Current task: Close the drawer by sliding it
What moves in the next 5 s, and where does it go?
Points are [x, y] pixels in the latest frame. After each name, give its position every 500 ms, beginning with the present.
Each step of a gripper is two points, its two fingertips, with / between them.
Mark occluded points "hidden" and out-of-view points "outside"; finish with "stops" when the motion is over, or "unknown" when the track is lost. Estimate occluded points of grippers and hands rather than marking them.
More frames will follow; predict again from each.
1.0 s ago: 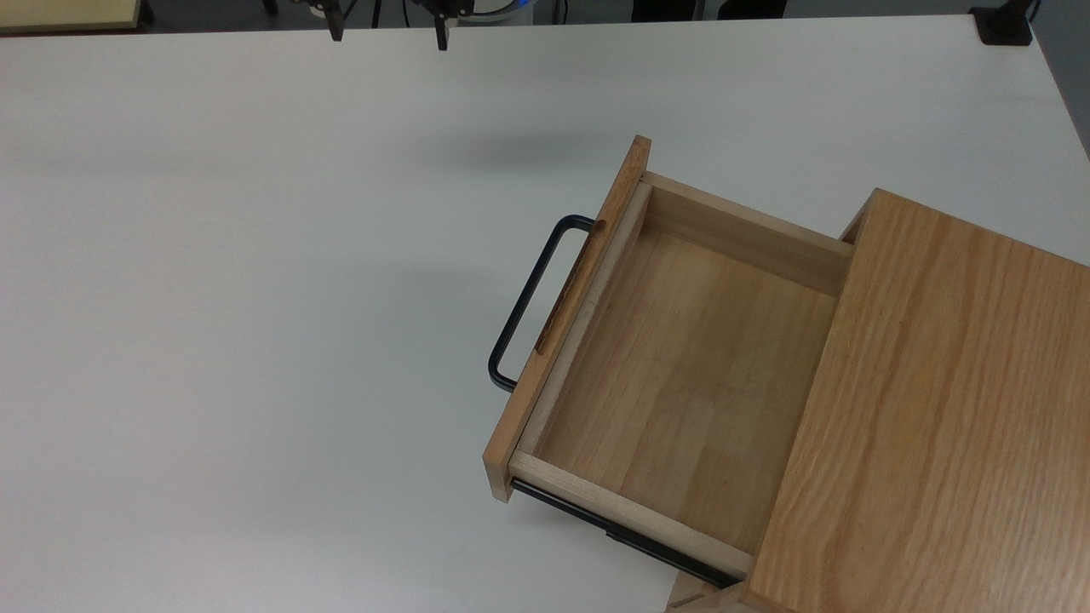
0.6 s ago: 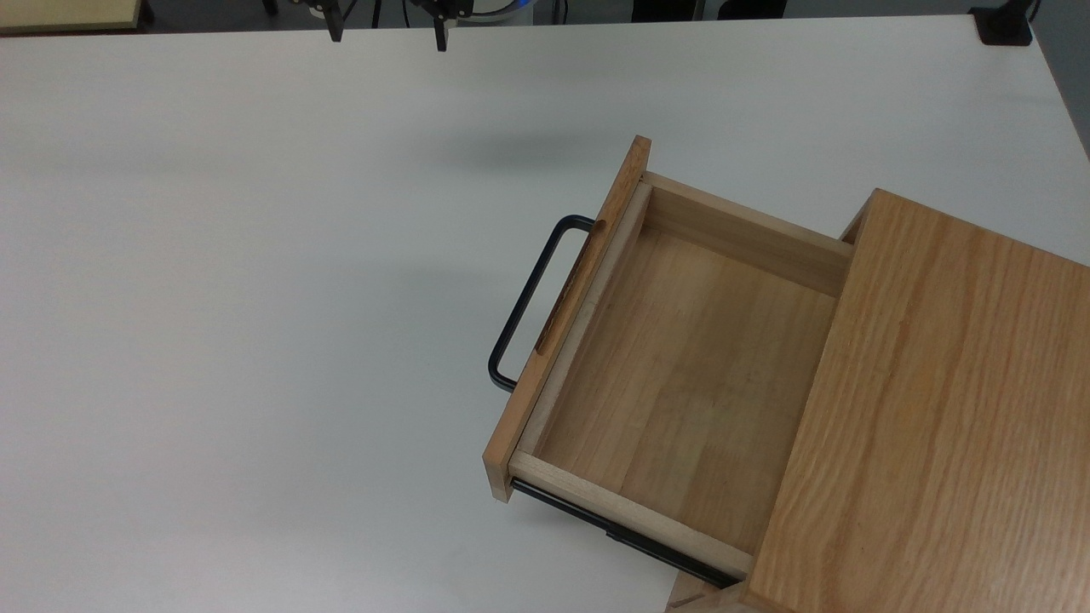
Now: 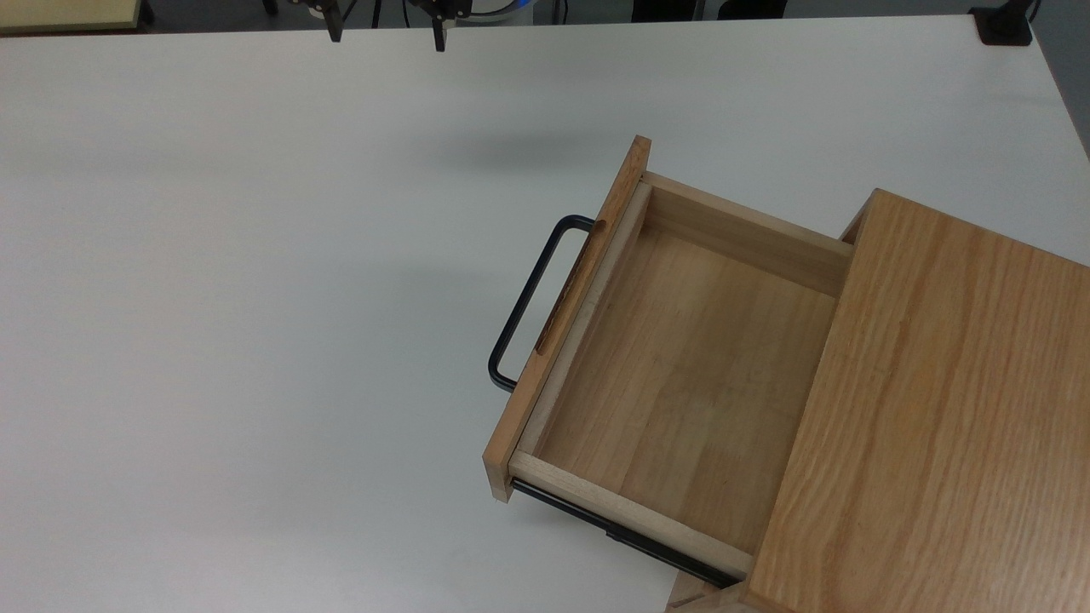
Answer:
wooden drawer with black handle: [685, 363] [685, 363] [685, 363] [685, 363] [685, 363] [696, 368] [755, 392] [855, 433] [921, 461] stops
gripper: [345, 39]/[438, 48] [382, 53]/[406, 56] [395, 90]/[395, 90] [404, 168]/[405, 167] [450, 232]/[451, 231] [530, 259]/[530, 259] [598, 286]/[599, 286] [703, 301]/[704, 301] [780, 311]/[780, 311] [732, 323]/[733, 323] [481, 237]/[482, 237]

